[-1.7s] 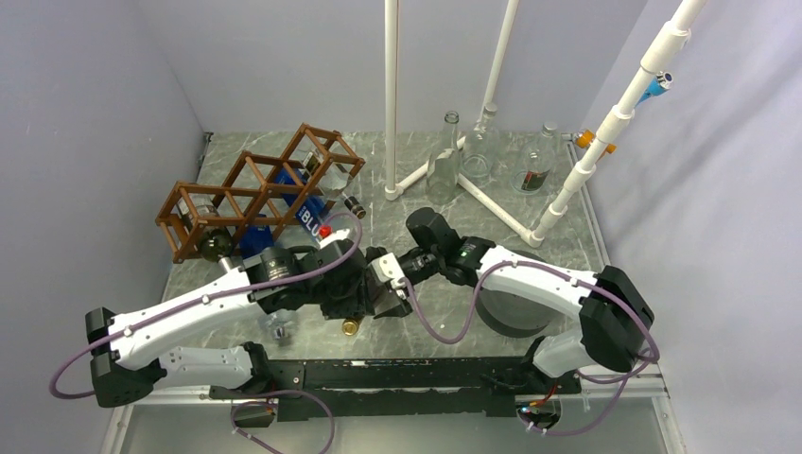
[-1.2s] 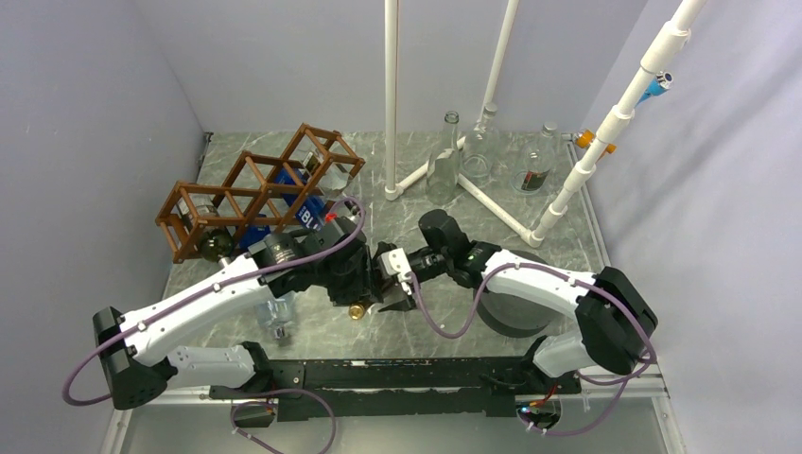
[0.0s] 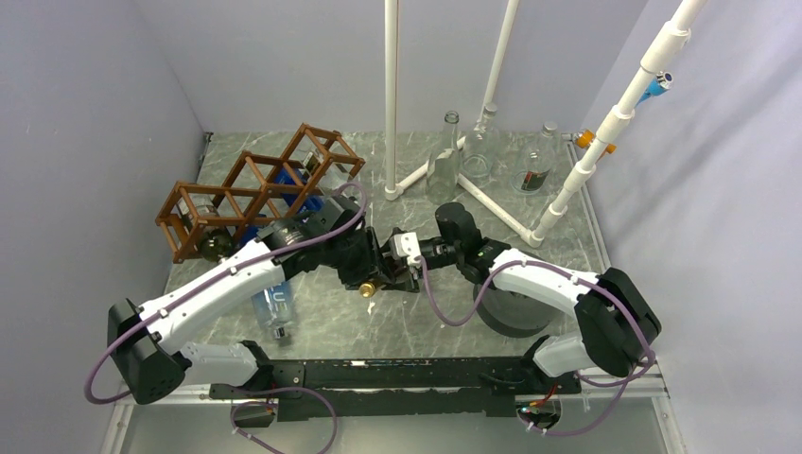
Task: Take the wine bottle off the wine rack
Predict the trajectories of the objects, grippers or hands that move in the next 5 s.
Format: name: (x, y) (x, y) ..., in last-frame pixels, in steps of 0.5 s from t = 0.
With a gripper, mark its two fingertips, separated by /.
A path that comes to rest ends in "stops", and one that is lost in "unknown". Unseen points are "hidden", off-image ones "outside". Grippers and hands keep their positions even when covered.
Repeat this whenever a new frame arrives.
brown wine bottle with gold foil: (385, 271) (388, 269) (390, 266) (402, 257) (417, 246) (434, 232) (445, 223) (452, 208) (460, 194) (466, 185) (468, 181)
robot's left gripper: (380, 286)/(393, 280) (384, 284)/(397, 278) (383, 277)/(407, 265) (376, 267)/(405, 255) (359, 243)/(390, 239) (334, 224)/(365, 227) (334, 234)/(365, 238) (326, 236)/(356, 240) stops
robot's right gripper: (381, 289)/(374, 255) (380, 287)/(374, 259) (382, 282)/(377, 255) (386, 273)/(382, 247) (396, 261)/(395, 235) (414, 236)/(418, 214) (428, 215)/(437, 198) (436, 197)/(447, 184) (446, 179)/(460, 168) (453, 167)/(468, 158) (458, 161)/(474, 152)

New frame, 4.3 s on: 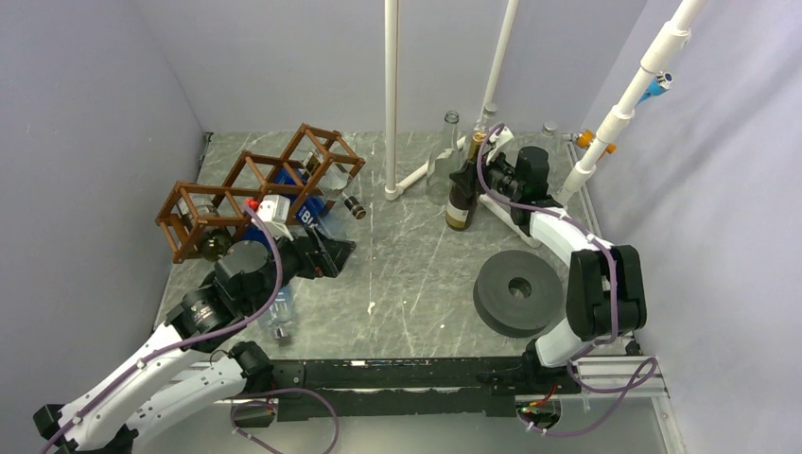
robot's left gripper: (323, 239)/(354, 242) (321, 239)/(352, 242) (320, 239)/(350, 242) (319, 239)/(349, 242) (318, 238)/(349, 241) (314, 243)/(348, 246) (302, 244)/(339, 247) (287, 256)/(326, 258) (264, 274)/(304, 268) (260, 290)/(299, 279) (262, 295)/(300, 286)
robot's right gripper: (451, 173)/(466, 163) (458, 162)/(473, 154) (457, 155)/(479, 144) (460, 145)/(487, 127) (468, 134)/(498, 110) (477, 140)/(506, 110) (479, 163)/(506, 128) (471, 220)/(487, 183) (461, 262)/(471, 231) stops

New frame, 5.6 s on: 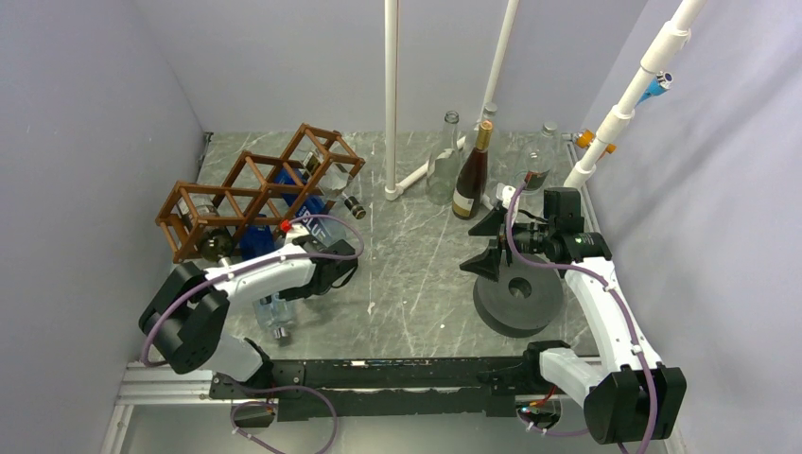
square blue bottle: (268, 280) (268, 280) (268, 280) (268, 280) (270, 280) (275, 280) (282, 283) (287, 290) (300, 299) (312, 309) (318, 315)
robot's left gripper: (258, 294)/(293, 287) (256, 290)/(290, 282) (252, 291)/(286, 284) (251, 291)/(281, 287) (255, 290)/(277, 286) (263, 293)/(286, 288) (272, 299)/(295, 292) (275, 309)/(299, 301) (289, 316)/(313, 308) (300, 322)/(324, 313) (309, 327)/(333, 318)

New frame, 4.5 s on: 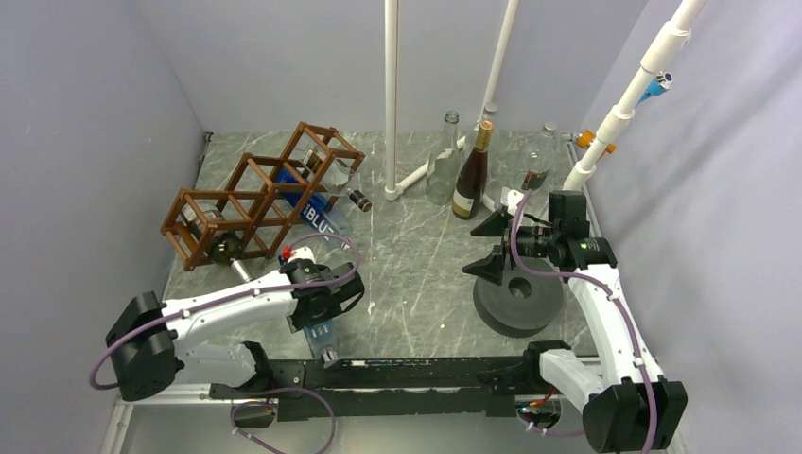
square blue bottle: (313, 310) (319, 315) (326, 321) (342, 323) (364, 320) (387, 312) (409, 304) (418, 303) stops
robot's left gripper: (300, 322)/(324, 313) (309, 327)/(333, 319) (316, 334)/(341, 328) (327, 337)/(353, 334) (350, 333)/(375, 331) (378, 320)/(402, 318) (394, 315)/(417, 312) (403, 313)/(425, 309) (405, 309)/(426, 303) (399, 308)/(428, 300) (382, 289)/(412, 288)
robot's right gripper: (463, 268)/(471, 233) (463, 268)/(471, 233) (463, 268)/(471, 233) (463, 268)/(471, 234) (461, 278)/(463, 239) (450, 308)/(438, 266) (436, 310)/(424, 270) (429, 319)/(416, 281) (423, 310)/(414, 285) (423, 310)/(414, 285) (429, 317)/(420, 292)

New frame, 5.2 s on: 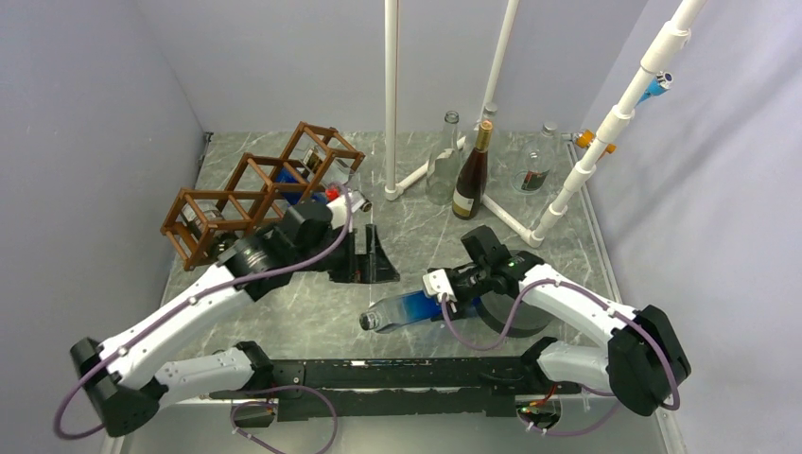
square blue bottle: (422, 305) (424, 295) (424, 282) (426, 275) (428, 272) (429, 269) (429, 266) (424, 260) (417, 252) (411, 245) (411, 223)
robot's left gripper: (370, 275)/(398, 277) (340, 270)/(364, 270) (345, 268)/(365, 261) (366, 265)/(390, 258) (378, 247)/(404, 234) (382, 248)/(407, 235) (386, 240)/(407, 232) (383, 237)/(404, 233) (383, 225)/(407, 229) (393, 206)/(415, 216) (406, 176)/(427, 188)
robot's right gripper: (431, 318)/(422, 293) (429, 311)/(424, 287) (424, 298)/(423, 276) (421, 289)/(423, 268) (421, 286)/(423, 265) (422, 285)/(424, 265) (422, 282)/(424, 261) (422, 289)/(423, 256) (442, 285)/(440, 248) (456, 282)/(457, 245) (459, 279)/(461, 242)

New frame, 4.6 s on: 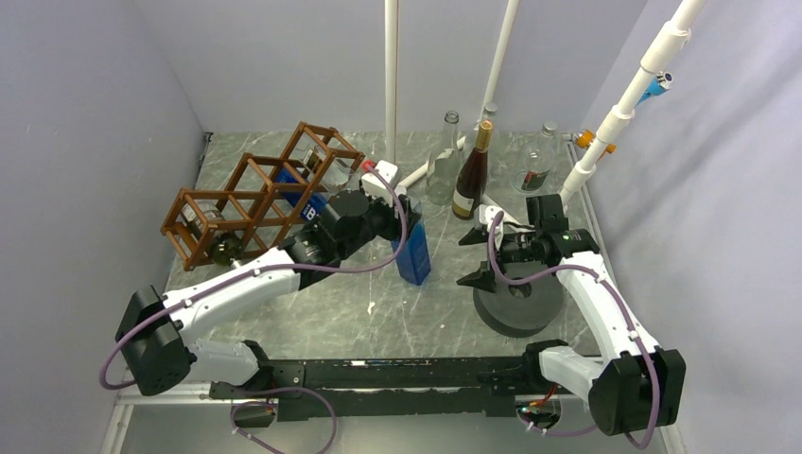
square blue bottle: (410, 243) (412, 218) (413, 192) (417, 180) (414, 176) stops
robot's left gripper: (397, 202)/(419, 212) (407, 169)/(428, 181) (413, 151)/(432, 165) (418, 142)/(437, 155) (414, 140)/(434, 152) (411, 139)/(431, 151) (405, 124)/(434, 138) (401, 104)/(436, 121) (390, 115)/(424, 131) (360, 150)/(394, 164) (334, 183)/(370, 192)

